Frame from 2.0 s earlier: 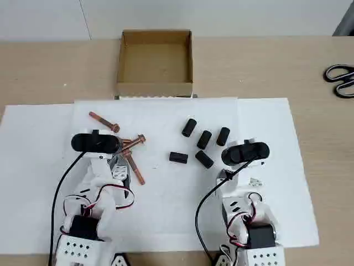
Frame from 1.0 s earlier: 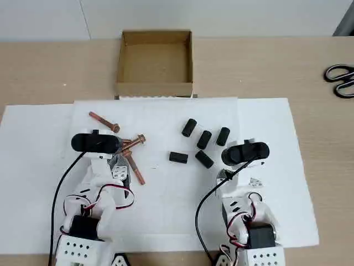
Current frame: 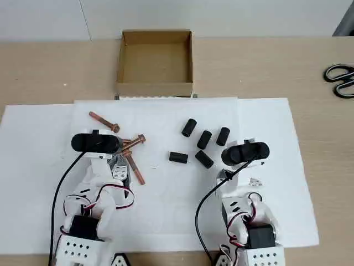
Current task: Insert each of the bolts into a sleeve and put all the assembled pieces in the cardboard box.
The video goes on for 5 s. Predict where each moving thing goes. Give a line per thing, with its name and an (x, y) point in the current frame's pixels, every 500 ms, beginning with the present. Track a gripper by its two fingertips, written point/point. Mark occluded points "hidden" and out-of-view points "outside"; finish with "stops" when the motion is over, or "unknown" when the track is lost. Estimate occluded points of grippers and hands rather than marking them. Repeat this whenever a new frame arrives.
left gripper: (115, 139)/(119, 139) (115, 139)/(119, 139) (115, 139)/(119, 139) (115, 139)/(119, 139) (114, 138)/(118, 138) (104, 136)/(109, 136) (89, 134)/(95, 134) (91, 129)/(100, 129) (93, 125)/(105, 126) (96, 125)/(111, 126) (99, 125)/(117, 125)
right gripper: (228, 149)/(233, 147) (228, 149)/(233, 147) (228, 149)/(233, 147) (230, 148)/(235, 147) (237, 145)/(242, 144) (252, 136)/(259, 136) (250, 126)/(259, 128) (231, 134)/(245, 140) (219, 137)/(236, 146) (218, 135)/(235, 144) (216, 134)/(233, 141)

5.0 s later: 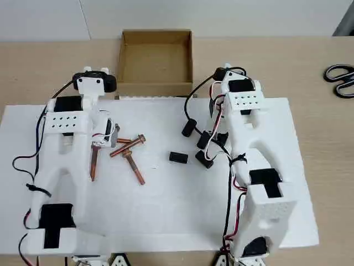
black cylindrical sleeve: (223, 137) (224, 137) (225, 137) (236, 133) (248, 130) (255, 137) (262, 145) (267, 151) stops
left gripper: (99, 125)/(117, 125) (99, 125)/(117, 125) (99, 125)/(117, 125) (100, 124)/(118, 125) (103, 123)/(121, 125) (109, 127)/(128, 132) (116, 132)/(134, 139) (121, 136)/(140, 145) (121, 138)/(137, 147) (121, 138)/(129, 143) (122, 138)/(130, 143)
right gripper: (216, 134)/(233, 141) (218, 134)/(233, 140) (219, 134)/(232, 139) (230, 129)/(243, 134) (241, 126)/(255, 131) (248, 133)/(262, 139) (255, 140)/(268, 147) (260, 146)/(274, 153) stops

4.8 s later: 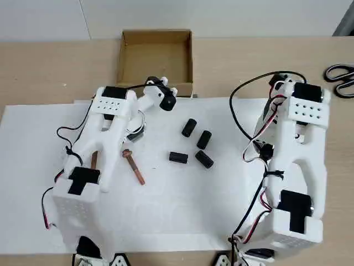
copper flange bolt: hidden hidden (127, 140) (124, 115) (119, 99) (110, 118) (113, 141) (119, 136) (125, 136) (138, 142) (150, 148)
black cylindrical sleeve: (267, 151) (267, 151) (259, 149) (254, 144) (251, 145) (255, 163) hidden (194, 162) (174, 167) (171, 169) (168, 171)
left gripper: (122, 138)/(129, 143) (123, 137)/(130, 142) (129, 136)/(138, 142) (123, 110)/(132, 114) (115, 92)/(125, 94) (103, 114)/(115, 111) (104, 135)/(116, 131) (104, 123)/(115, 117) (109, 123)/(119, 117) (123, 128)/(133, 123) (136, 134)/(148, 129)
right gripper: (260, 146)/(274, 153) (260, 146)/(274, 153) (252, 145)/(265, 151) (248, 144)/(262, 146) (245, 147)/(259, 146) (243, 167)/(258, 165) (220, 173)/(234, 168) (188, 169)/(200, 161) (168, 172)/(180, 164) (165, 174)/(178, 166) (162, 176)/(175, 168)

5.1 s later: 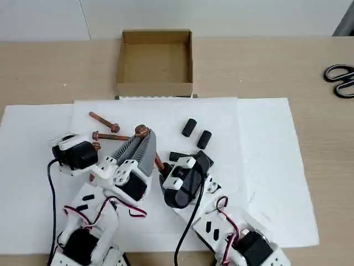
copper flange bolt: (153, 150) (152, 145) (149, 144) (154, 146) (156, 147) (157, 149) (157, 150) (160, 153) (162, 158) (164, 162) (166, 166)
left gripper: (139, 135)/(150, 130) (139, 131)/(152, 126) (137, 130)/(149, 125) (142, 132)/(154, 127) (143, 133)/(156, 128) (144, 133)/(158, 129) (145, 135)/(159, 131) (149, 139)/(162, 135) (151, 146)/(166, 149) (153, 153)/(169, 163) (152, 157)/(172, 172)

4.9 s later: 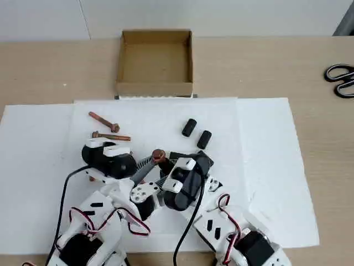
copper flange bolt: (165, 166) (173, 166) (192, 158) (202, 143) (191, 103) (175, 60) (170, 51) hidden hidden hidden hidden
black cylindrical sleeve: (166, 167) (174, 167) hidden hidden (192, 105) (176, 62) (170, 53) hidden hidden hidden hidden
left gripper: (154, 158)/(172, 174) (144, 152)/(172, 163) (113, 146)/(128, 151) (93, 143)/(97, 144) stops
right gripper: (161, 173)/(174, 165) (168, 172)/(181, 163) (186, 162)/(199, 156) (196, 146)/(210, 142) (185, 107)/(198, 103) (170, 65)/(182, 61) (165, 55)/(177, 52) (169, 57)/(184, 53) (174, 65)/(192, 62) (171, 84)/(190, 82) (168, 105)/(190, 105)

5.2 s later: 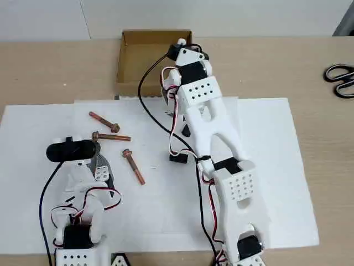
black cylindrical sleeve: (189, 127) (189, 127) (188, 128) (188, 126) (190, 117) (203, 108) (238, 145) (248, 165) (246, 169) (245, 173) (245, 178)
left gripper: (93, 143)/(97, 143) (93, 143)/(97, 143) (93, 143)/(97, 143) (93, 143)/(97, 143) (92, 142)/(97, 142) (90, 139)/(96, 139) (90, 129)/(97, 126) (98, 155)/(108, 154) (99, 161)/(113, 160) (99, 167)/(118, 166) (96, 165)/(118, 165)
right gripper: (168, 113)/(191, 115) (172, 115)/(196, 123) (175, 121)/(195, 130) (181, 123)/(194, 129) (184, 114)/(197, 119) (196, 105)/(210, 110) (231, 141)/(244, 147) (241, 161)/(254, 168) (239, 165)/(253, 172) (238, 169)/(252, 176) (238, 175)/(252, 182)

